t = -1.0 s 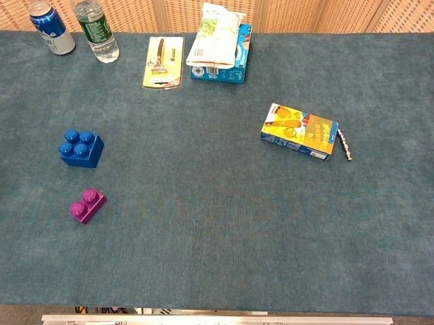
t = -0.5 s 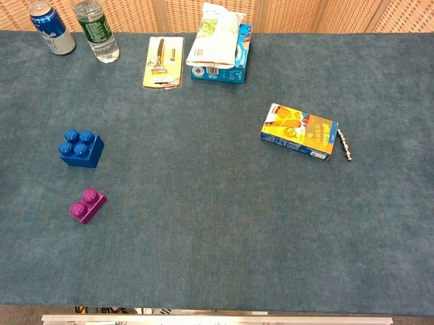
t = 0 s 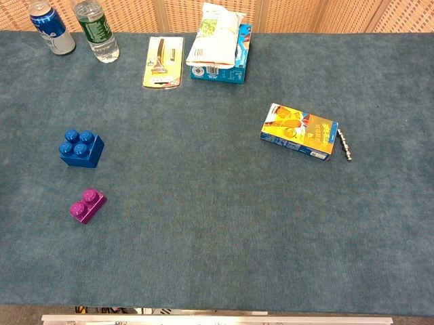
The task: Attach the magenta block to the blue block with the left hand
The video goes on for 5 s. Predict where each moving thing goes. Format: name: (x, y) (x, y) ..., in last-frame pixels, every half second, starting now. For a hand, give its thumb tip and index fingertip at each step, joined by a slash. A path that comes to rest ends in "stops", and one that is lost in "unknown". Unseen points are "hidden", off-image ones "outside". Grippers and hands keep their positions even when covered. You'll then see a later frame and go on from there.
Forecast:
magenta block: (88, 206) (88, 206) (88, 206) (88, 206) (88, 206) (88, 206) (88, 207) (81, 196) (65, 169) (62, 150) (63, 140)
left robot hand: outside (4, 202)/(13, 165) (26, 210)/(56, 174) (52, 217)/(83, 180) (63, 220)/(95, 181) (71, 219)/(100, 187) (73, 219)/(100, 190) (68, 208)/(93, 180) (53, 182)/(75, 152) (53, 162)/(70, 133) (56, 152)/(71, 124)

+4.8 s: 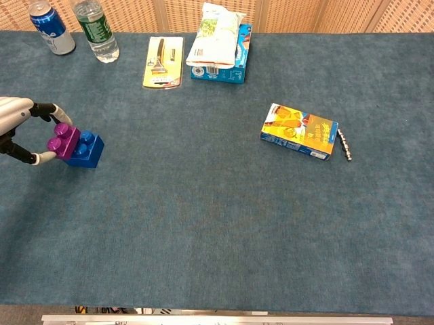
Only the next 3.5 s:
left robot hand: (56, 154)/(71, 125) (56, 148)/(70, 123) (57, 149)/(69, 123) (58, 150)/(70, 125) (61, 153)/(71, 127) (63, 151)/(73, 113) (46, 139)/(53, 88) (20, 126)/(21, 74)

